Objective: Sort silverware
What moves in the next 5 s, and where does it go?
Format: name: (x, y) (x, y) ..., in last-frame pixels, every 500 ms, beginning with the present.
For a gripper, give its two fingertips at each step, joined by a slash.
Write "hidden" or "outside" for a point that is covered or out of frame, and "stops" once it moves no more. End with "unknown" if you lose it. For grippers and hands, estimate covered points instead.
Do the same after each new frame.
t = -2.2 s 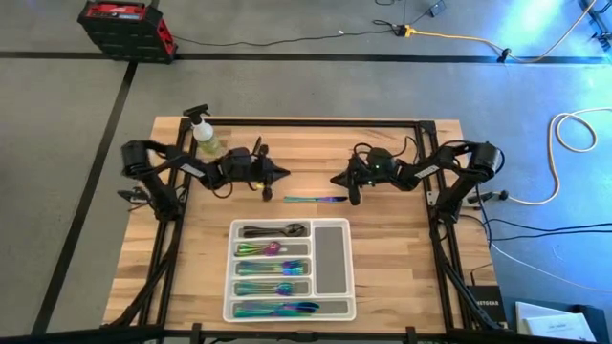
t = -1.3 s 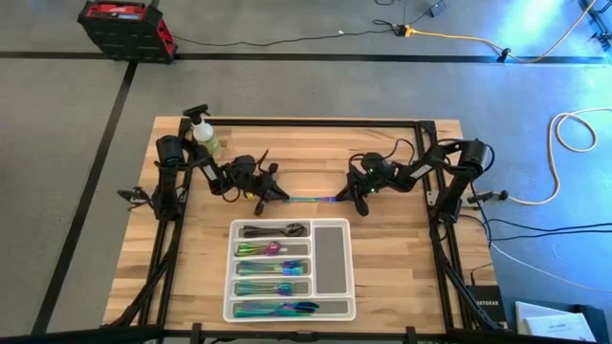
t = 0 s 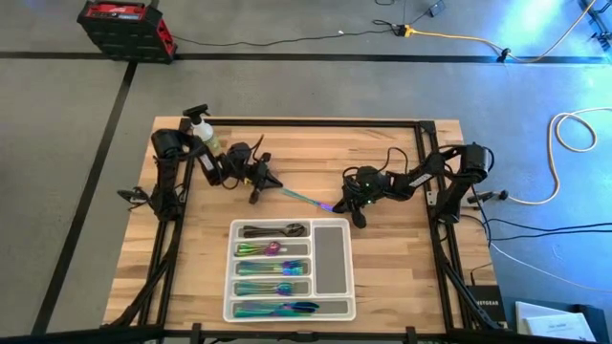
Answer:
iridescent table knife: (313, 202) (313, 202) (313, 202) (313, 202) (313, 202) (313, 203) (314, 202) (316, 197) (317, 190) (306, 219) (295, 248)
robot's left gripper: (283, 187)/(283, 187) (288, 183)/(288, 184) (288, 182)/(285, 193) (296, 189)/(292, 201) (296, 194)/(291, 205) (293, 201)/(291, 204) (295, 198)/(294, 201) (299, 192)/(298, 195) (299, 179)/(299, 182) (285, 184)/(285, 187) (266, 241)/(265, 245)
robot's right gripper: (335, 211)/(335, 211) (335, 211)/(335, 211) (335, 211)/(335, 211) (335, 211)/(335, 211) (335, 211)/(335, 211) (335, 211)/(335, 211) (328, 202)/(328, 202) (329, 190)/(329, 190) (337, 161)/(337, 161) (353, 135)/(353, 135) (354, 140)/(354, 140)

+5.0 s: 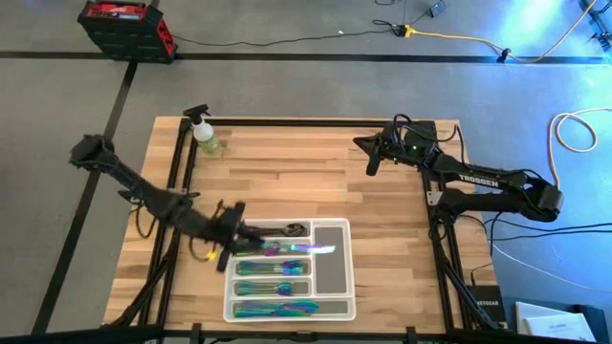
iridescent table knife: (295, 248) (280, 304) (281, 306) (283, 307) (278, 311) (276, 312) stops
robot's left gripper: (266, 241)/(265, 245) (249, 298)/(248, 301) (253, 306)/(253, 309) (255, 306)/(256, 309) (253, 315)/(253, 318) (252, 313)/(254, 320) (228, 329)/(226, 340) (222, 330)/outside (242, 331)/outside (250, 332)/outside (250, 322)/(248, 339)
robot's right gripper: (354, 140)/(354, 140) (354, 141)/(354, 141) (354, 143)/(354, 143) (353, 145)/(353, 145) (351, 150)/(351, 150) (350, 157)/(350, 157) (362, 212)/(362, 212) (382, 238)/(382, 238) (380, 237)/(380, 237) (383, 236)/(383, 236) (384, 234)/(384, 234)

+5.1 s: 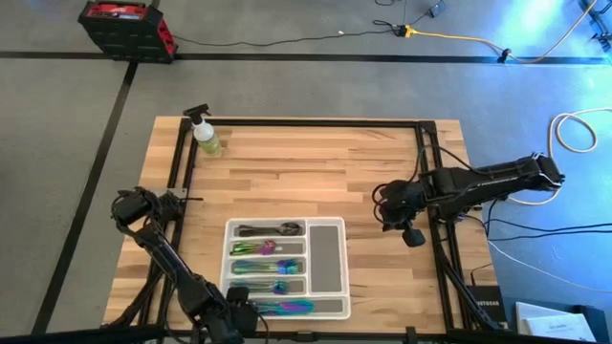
iridescent table knife: (274, 308) (279, 273) (282, 255) (284, 237) (285, 230) (285, 230) (285, 230) (285, 229) (288, 219) (291, 209) (291, 209)
white cutlery tray with utensils: (285, 269) (295, 238) (300, 224) (305, 210) (307, 204) (307, 204) (307, 204) (307, 202) (305, 189) (302, 176) (302, 176)
robot's left gripper: (249, 318)/(247, 334) (256, 278)/(255, 293) (267, 232)/(266, 245) (263, 244)/(264, 258) (247, 223)/(247, 223) (237, 213)/(237, 213) (241, 196)/(241, 196) (240, 175)/(240, 175) (239, 173)/(239, 173) (239, 174)/(239, 174) (234, 172)/(234, 172)
robot's right gripper: (383, 232)/(383, 232) (378, 213)/(378, 213) (377, 209)/(377, 209) (373, 219)/(373, 219) (360, 237)/(360, 237) (329, 253)/(329, 253) (336, 243)/(336, 243) (332, 249)/(332, 249) (335, 224)/(335, 224) (327, 205)/(327, 205) (318, 194)/(318, 194)

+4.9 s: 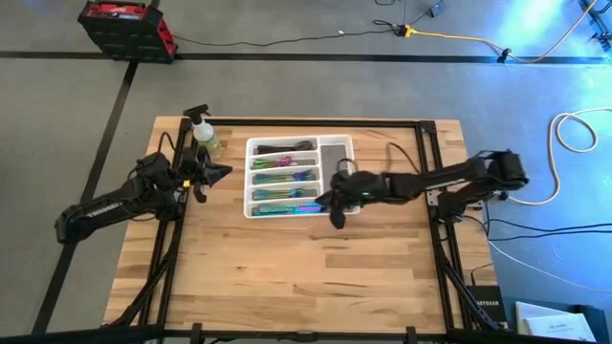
robot's left gripper: (234, 169)/(234, 169) (231, 170)/(231, 170) (230, 174)/(230, 174) (230, 177)/(230, 177) (231, 177)/(231, 177) (235, 182)/(235, 182) stops
robot's right gripper: (314, 202)/(314, 202) (344, 184)/(344, 184) (357, 181)/(357, 181) (377, 178)/(377, 178) (381, 174)/(381, 174) stops

